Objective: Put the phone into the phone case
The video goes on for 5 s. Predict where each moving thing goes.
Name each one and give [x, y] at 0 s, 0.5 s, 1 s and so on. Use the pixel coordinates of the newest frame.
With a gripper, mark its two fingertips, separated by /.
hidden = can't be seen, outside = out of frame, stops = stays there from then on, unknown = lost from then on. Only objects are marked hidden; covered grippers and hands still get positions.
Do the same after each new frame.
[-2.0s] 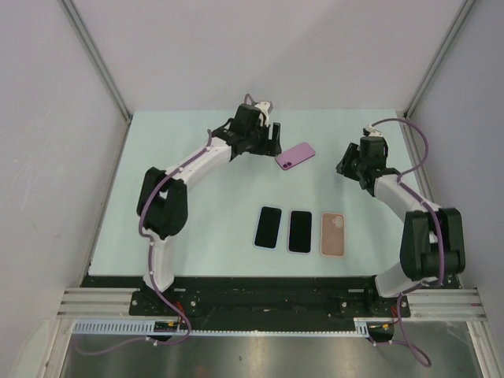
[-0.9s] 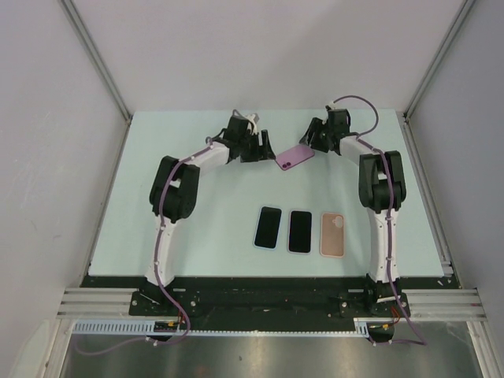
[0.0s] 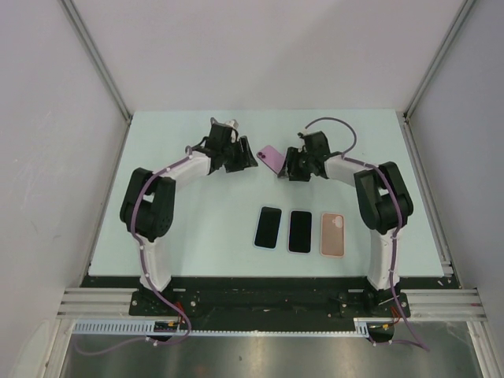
purple phone: [275, 161] [276, 161] [271, 161] [265, 161] [261, 160] [260, 159] [261, 160] [272, 154] [285, 155] [318, 205] [331, 230]
robot's left gripper: [244, 168]/[256, 164] [257, 160]/[257, 160] [254, 165]/[254, 165] [255, 168]/[255, 168] [253, 169]/[253, 169] [252, 169]/[252, 169] [255, 171]/[255, 171] [256, 171]/[256, 171] [243, 171]/[260, 163] [239, 176]/[258, 171] [237, 181]/[256, 177]
robot's right gripper: [280, 176]/[290, 178] [288, 158]/[298, 161] [272, 162]/[282, 163] [268, 159]/[275, 164] [269, 156]/[272, 163] [267, 154]/[269, 161] [264, 161]/[267, 167] [269, 168]/[269, 168] [290, 155]/[290, 155] [323, 206]/[323, 206] [335, 239]/[336, 239]

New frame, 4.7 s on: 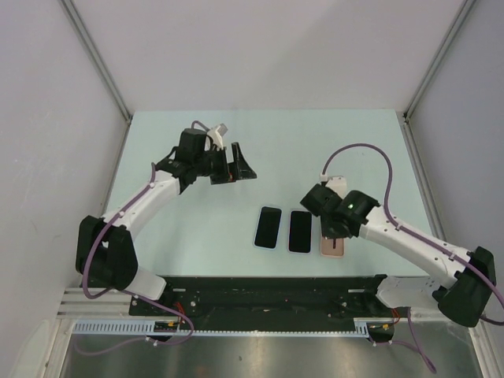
robot's left gripper: [237, 179]/[256, 176] [237, 182]/[256, 178] [238, 181]/[256, 177] [237, 183]/[255, 179] [244, 185]/[259, 183] [291, 210]/[291, 210] [315, 218]/[315, 218] [312, 225]/[312, 225] [316, 225]/[316, 225] stops
robot's right gripper: [334, 231]/[335, 231] [334, 237]/[334, 237] [328, 242]/[331, 241] [322, 247]/[331, 245] [318, 240]/[332, 240] [349, 219]/[349, 219] [356, 223]/[356, 223] [353, 228]/[353, 228] [348, 226]/[348, 226] [344, 223]/[344, 223] [343, 220]/[343, 220]

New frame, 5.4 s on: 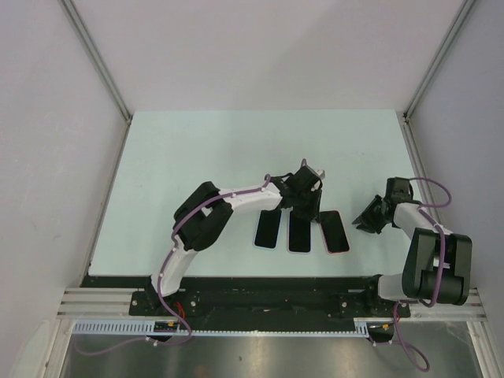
purple phone: [335, 232] [335, 232] [332, 232] [329, 233] [328, 233] [325, 228] [316, 219] [307, 210] [298, 202] stops
pink phone case: [335, 232] [335, 232] [332, 233] [329, 234] [328, 234] [325, 229] [316, 220] [307, 210] [298, 202] stops
robot's left gripper: [315, 220]/[319, 221] [317, 219]/[322, 220] [321, 219]/[321, 219] [320, 219]/[320, 219] [320, 219]/[320, 219] [318, 217]/[320, 217] [287, 186]/[299, 186] [287, 204]/[292, 205] [287, 211]/[287, 211] [281, 208]/[286, 208] [290, 220]/[290, 220]
robot's right gripper: [354, 222]/[357, 226] [347, 219]/[355, 228] [338, 222]/[346, 233] [332, 219]/[338, 231] [330, 219]/[334, 228] [330, 220]/[331, 220] [324, 190]/[324, 190] [302, 190]/[302, 191] stops

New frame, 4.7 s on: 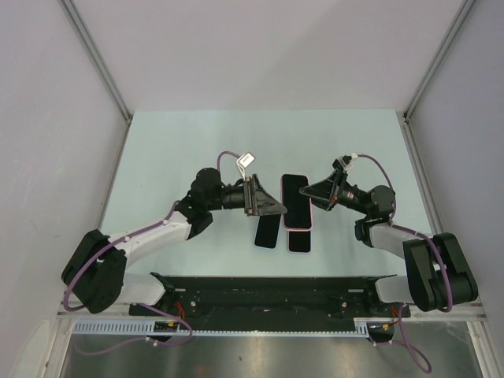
purple phone: [296, 202] [297, 203] [297, 209] [293, 223] [291, 222] [291, 223] [291, 224] [290, 224] [284, 222] [276, 221] [275, 219]
pink phone case: [296, 202] [297, 203] [297, 209] [293, 223] [291, 222] [291, 223] [291, 224] [290, 224] [284, 222] [276, 221] [275, 219]
robot's left gripper: [283, 210]/[287, 210] [290, 220]/[290, 220] [275, 207]/[280, 206] [277, 199]/[279, 198] [278, 198]/[279, 198] [276, 206]/[281, 205] [284, 210]/[284, 210] [284, 208]/[284, 208] [281, 212]/[281, 212] [270, 207]/[271, 207] [271, 203]/[271, 203]
robot's right gripper: [299, 190]/[299, 190] [301, 190]/[301, 190] [299, 196]/[299, 196] [293, 210]/[293, 211] [293, 209]/[292, 210] [292, 208]/[292, 209] [295, 204]/[295, 206] [296, 197]/[296, 197] [293, 203]/[298, 204] [292, 219]/[299, 219] [290, 234]/[292, 233]

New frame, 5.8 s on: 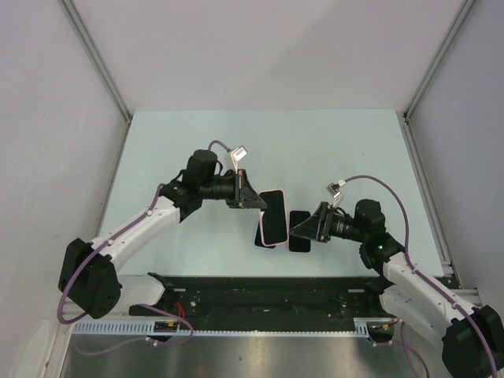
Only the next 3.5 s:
purple phone: [273, 217] [256, 220] [244, 226] stops
pink phone case: [273, 217] [256, 220] [244, 226] stops
robot's left gripper: [265, 205]/[265, 205] [250, 211]/[250, 211] [242, 214]/[242, 214] [235, 212]/[240, 212] [229, 202]/[241, 201] [221, 191]/[237, 200] [218, 192]/[232, 207] [218, 193]/[233, 207]
robot's right gripper: [289, 231]/[293, 232] [296, 225]/[304, 227] [302, 225]/[310, 228] [305, 224]/[312, 227] [307, 222]/[317, 226] [319, 208]/[334, 209] [326, 204]/[344, 206] [327, 201]/[344, 205]

